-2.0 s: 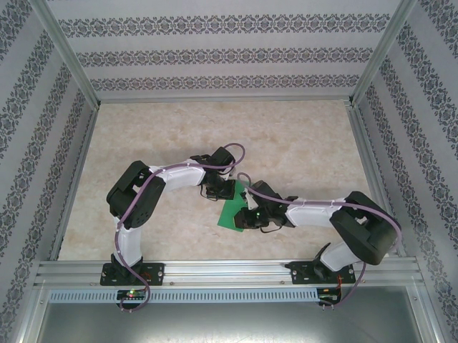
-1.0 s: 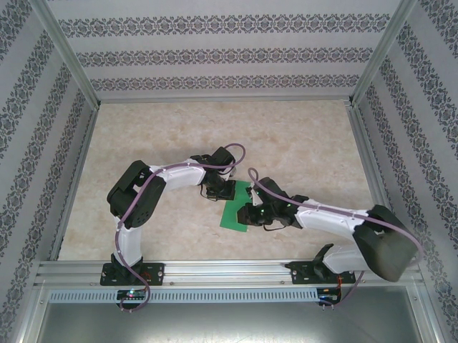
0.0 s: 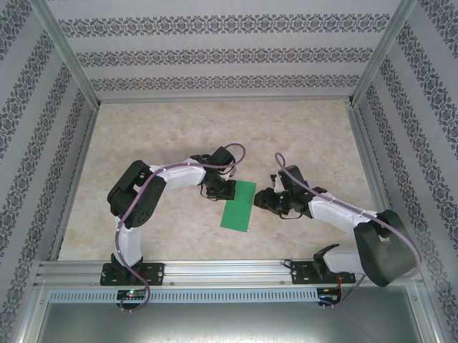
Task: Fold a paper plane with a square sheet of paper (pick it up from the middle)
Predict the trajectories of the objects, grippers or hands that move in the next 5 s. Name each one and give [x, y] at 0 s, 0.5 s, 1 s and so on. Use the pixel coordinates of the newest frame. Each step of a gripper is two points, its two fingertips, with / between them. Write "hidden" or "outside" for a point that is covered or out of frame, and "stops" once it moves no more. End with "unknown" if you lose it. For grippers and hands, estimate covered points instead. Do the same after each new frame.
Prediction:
green folded paper sheet: [238, 206] [238, 206] [238, 206] [237, 205] [236, 203] [232, 198] [224, 185] [221, 177] stops
robot's left gripper: [230, 199]/[231, 199] [230, 199]/[231, 199] [230, 199]/[231, 199] [230, 200]/[231, 200] [229, 200]/[233, 200] [221, 193]/[233, 193] [198, 189]/[212, 185] [203, 189]/[214, 183] [205, 188]/[212, 184] [206, 189]/[208, 188] [208, 191]/[209, 190]
robot's right gripper: [254, 203]/[261, 206] [247, 195]/[255, 199] [245, 193]/[253, 196] [242, 198]/[248, 201] [240, 201]/[243, 202] [238, 198]/[238, 198] [228, 182]/[228, 182] [227, 174]/[227, 174] [227, 172]/[227, 172] [227, 174]/[227, 174] [225, 179]/[225, 179]

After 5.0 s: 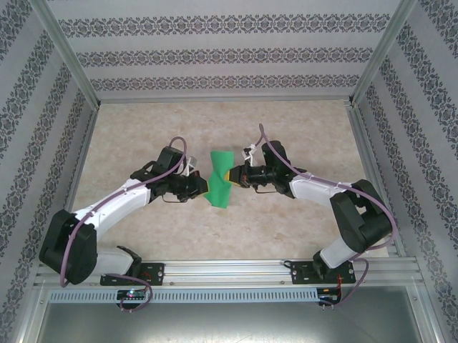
green folded paper sheet: [220, 179] [226, 186] [231, 191] [234, 194] stops
robot's left gripper: [209, 191]/[209, 190] [213, 196]/[214, 196] [220, 201]/[221, 201] [221, 203]/[222, 203] [224, 201]/[225, 201] [221, 201]/[224, 200] [222, 201]/[225, 200] [220, 206]/[222, 206] [224, 205]/[225, 205] [233, 202]/[234, 201] [239, 200]/[240, 200]
robot's right gripper: [225, 179]/[225, 179] [227, 188]/[228, 188] [235, 188]/[240, 190] [249, 184]/[256, 186] [245, 192]/[249, 193] stops

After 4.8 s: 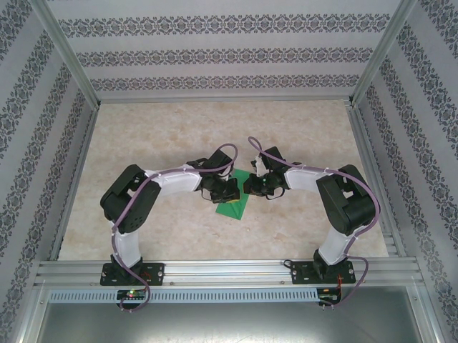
robot's left gripper: [237, 200]/[238, 200] [239, 201]/[240, 200] [241, 199]/[242, 199] stops

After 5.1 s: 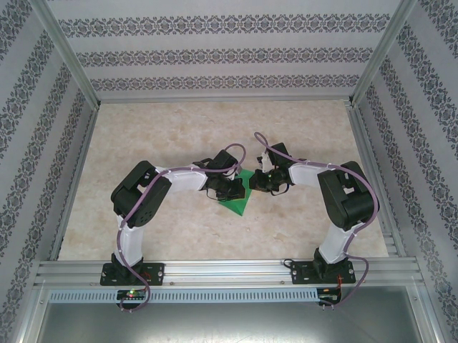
robot's right gripper: [250, 187]/[251, 187] [249, 190]/[250, 190] [246, 198]/[246, 198] [248, 200]/[248, 200] [248, 200]/[248, 200] [248, 200]/[248, 200] [248, 200]/[248, 200] [248, 196]/[248, 196] [237, 203]/[237, 203] [240, 208]/[240, 208] [240, 210]/[240, 210]

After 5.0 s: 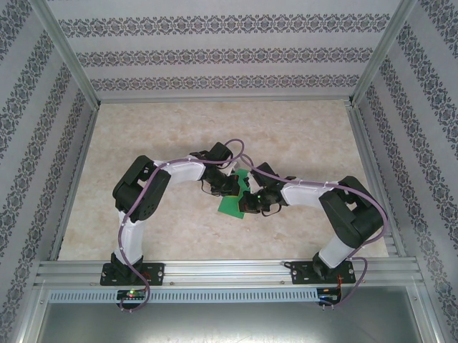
robot's left gripper: [237, 196]/[237, 196] [237, 196]/[238, 196] [238, 196]/[238, 196] [238, 196]/[238, 196] [237, 195]/[238, 195] [235, 194]/[235, 194] [231, 192]/[231, 192] [224, 179]/[224, 179] [231, 194]/[231, 194] [233, 200]/[234, 200] [234, 200]/[234, 199]
robot's right gripper: [240, 210]/[240, 210] [238, 211]/[238, 211] [241, 214]/[241, 214] [241, 214]/[241, 214] [241, 215]/[241, 215] [240, 215]/[240, 215] [240, 214]/[240, 214] [239, 217]/[239, 217] [239, 217]/[239, 217] [239, 218]/[239, 218] [242, 220]/[242, 220]

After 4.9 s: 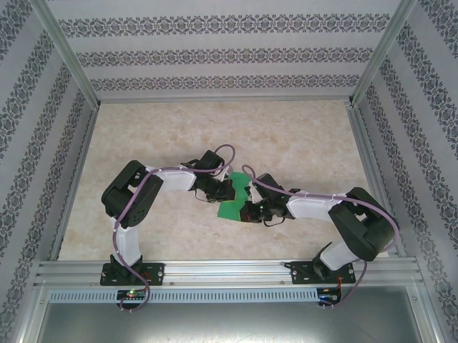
robot's left gripper: [234, 199]/[234, 199] [234, 199]/[234, 199] [234, 199]/[234, 199] [234, 197]/[235, 197] [233, 196]/[234, 196] [233, 192]/[235, 192] [230, 186]/[232, 186] [227, 188]/[229, 188] [227, 188]/[229, 188] [228, 188]/[229, 188] [229, 182]/[231, 182]
robot's right gripper: [241, 219]/[241, 219] [243, 215]/[243, 215] [242, 209]/[242, 209] [245, 201]/[246, 201] [243, 190]/[248, 191] [241, 194]/[246, 195] [241, 196]/[242, 196] stops

